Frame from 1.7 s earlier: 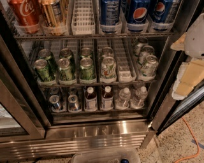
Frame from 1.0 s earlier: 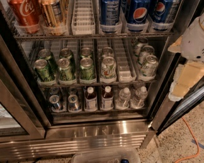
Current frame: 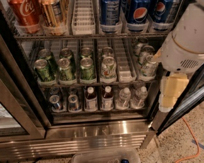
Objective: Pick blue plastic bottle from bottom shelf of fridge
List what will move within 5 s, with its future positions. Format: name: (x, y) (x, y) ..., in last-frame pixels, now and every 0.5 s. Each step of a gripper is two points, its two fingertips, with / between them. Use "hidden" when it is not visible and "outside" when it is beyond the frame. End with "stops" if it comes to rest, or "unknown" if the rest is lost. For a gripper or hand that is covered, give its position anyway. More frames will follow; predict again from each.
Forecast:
robot gripper: (164, 110)/(151, 60) (142, 123)/(138, 75) (124, 135)/(129, 88) (111, 141)/(122, 97) (103, 135)/(119, 95) (101, 138)/(118, 98) (93, 147)/(112, 108) (86, 151)/(106, 125) (83, 142)/(110, 124) (83, 132)/(117, 115) (82, 135)/(115, 120)

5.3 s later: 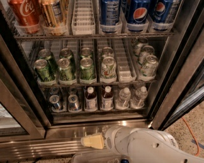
robot gripper: (81, 141)/(112, 128) (85, 135)/(117, 126) (90, 128)/(123, 125) (87, 129)/(120, 126) (85, 129)/(118, 126) (83, 127)/(117, 125) (82, 121)/(120, 119) (80, 122)/(118, 119) (77, 124)/(113, 120) (77, 120)/(112, 116) (79, 116)/(113, 112)

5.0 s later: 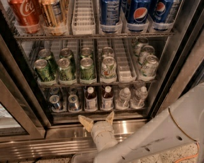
robot gripper: (79, 116)/(113, 112) (83, 114)/(117, 111) (84, 114)/(118, 111) (83, 115)/(117, 112) (85, 116)/(118, 112) (88, 114)/(117, 111) (94, 111)/(113, 109) (95, 108)/(114, 106) (97, 105)/(114, 104) (99, 103)/(114, 103) (100, 103)/(115, 102)

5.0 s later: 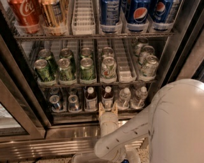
plastic bottle with blue label: (107, 98) (107, 98) (107, 98) (107, 97) (108, 97) (108, 96) (108, 96) (109, 96) (110, 96) (110, 96) (112, 97)
robot gripper: (100, 103)/(115, 102) (100, 101)/(115, 100) (99, 99)/(115, 98) (100, 98)/(114, 97) (100, 97)/(114, 98) (101, 97)/(115, 98) (101, 97)/(115, 98) (101, 96)/(116, 98) (101, 96)/(116, 98) (102, 95)/(118, 98) (102, 96)/(120, 99)

